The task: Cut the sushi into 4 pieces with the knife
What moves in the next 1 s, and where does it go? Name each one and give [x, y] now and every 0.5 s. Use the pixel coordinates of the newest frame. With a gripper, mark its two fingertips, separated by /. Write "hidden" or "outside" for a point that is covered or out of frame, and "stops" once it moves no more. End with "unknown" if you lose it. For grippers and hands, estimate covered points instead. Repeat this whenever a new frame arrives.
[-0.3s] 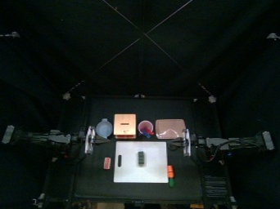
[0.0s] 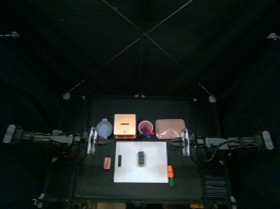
robot's right gripper: [169, 142]/[169, 142] [152, 136]/[153, 129] [148, 140]/[149, 130]

